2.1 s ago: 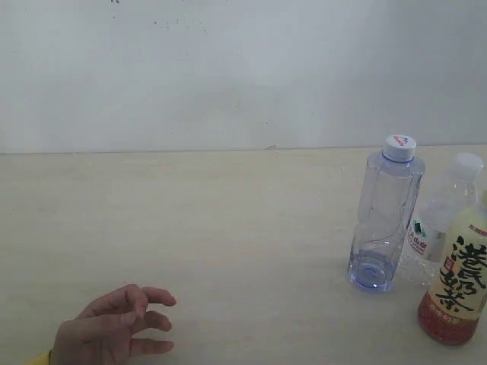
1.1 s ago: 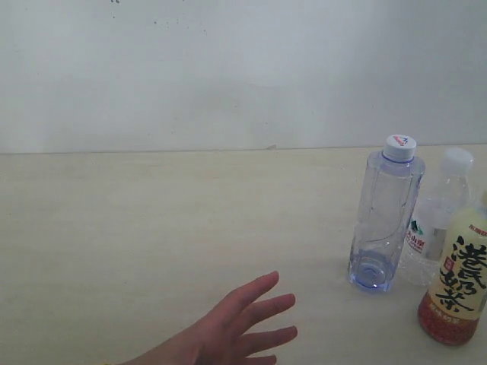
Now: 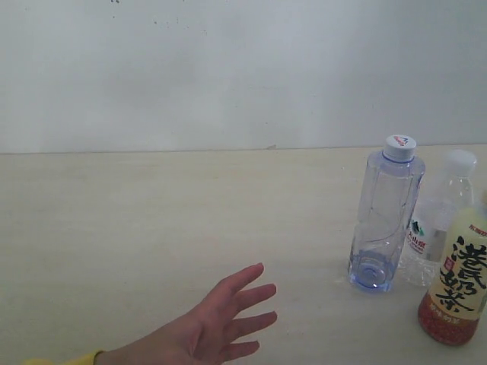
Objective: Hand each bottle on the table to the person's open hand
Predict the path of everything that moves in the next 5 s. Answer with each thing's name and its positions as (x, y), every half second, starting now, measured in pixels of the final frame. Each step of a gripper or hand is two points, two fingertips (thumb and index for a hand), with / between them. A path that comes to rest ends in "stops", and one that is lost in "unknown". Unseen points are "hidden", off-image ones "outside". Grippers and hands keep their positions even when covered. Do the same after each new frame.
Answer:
milk tea bottle with cream and red label: (461, 271) (462, 271) (462, 271) (462, 271) (464, 273) (456, 300) (338, 283) (223, 257) hidden hidden hidden
person's hand with yellow sleeve: (217, 363)/(261, 267) (224, 363)/(258, 261) (232, 363)/(255, 255) (230, 363)/(255, 255) (232, 363)/(256, 256) (229, 363)/(255, 251) (235, 359)/(250, 249) (211, 316)/(205, 236) outside outside outside
robot's right gripper: outside (458, 195)/outside (474, 181)/outside (470, 188)/outside (485, 189)/outside outside (341, 213)/(372, 197) (200, 164)/(233, 149) (280, 64)/(359, 42) (437, 90)/outside (402, 131)/(485, 117)

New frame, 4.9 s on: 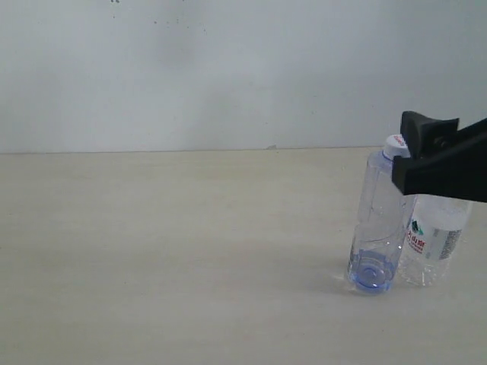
tall blue-tinted bottle: (386, 215) (386, 215) (386, 215) (385, 215) (364, 215) (291, 216) (233, 225) (130, 225) hidden hidden hidden
clear water bottle with red and white label: (437, 221) (437, 221) (437, 221) (437, 221) (437, 221) (437, 221) (437, 221) (437, 221) (437, 221) (437, 221) (442, 210)
person's hand with yellow sleeve: outside (237, 313)/(221, 212) (273, 304)/(255, 207) (295, 300)/(277, 207) (293, 294)/(273, 201) (282, 283)/(264, 196) (237, 275)/(239, 213) (143, 262)/(148, 216) outside (103, 302)/(119, 217) (261, 309)/(255, 208)
robot's right gripper: (418, 120)/outside (386, 115)/(460, 102) (363, 130)/(427, 116) (363, 147)/(405, 138) (359, 142)/(389, 133) (264, 131)/(295, 120) (280, 96)/(348, 80) (465, 74)/outside (451, 135)/outside (434, 151)/outside (444, 155)/(475, 151)

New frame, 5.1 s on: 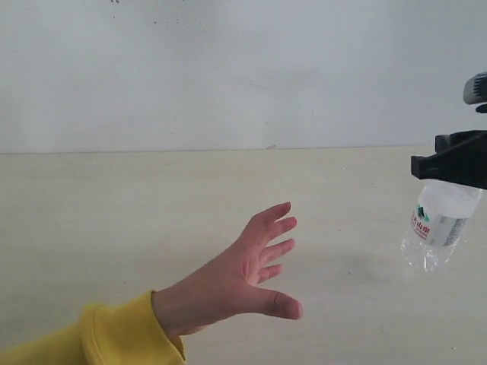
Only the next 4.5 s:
clear water bottle with red and white label: (444, 208) (317, 216) (246, 226) (92, 223) hidden hidden hidden hidden hidden hidden
person's hand with yellow sleeve: (301, 310)/(289, 205) (282, 275)/(264, 180) (247, 259)/(230, 193) outside outside outside outside outside outside outside
robot's right gripper: (447, 143)/(479, 138) (301, 144)/(330, 132) (236, 145)/(266, 134) (307, 80)/(341, 72) outside outside outside outside outside outside

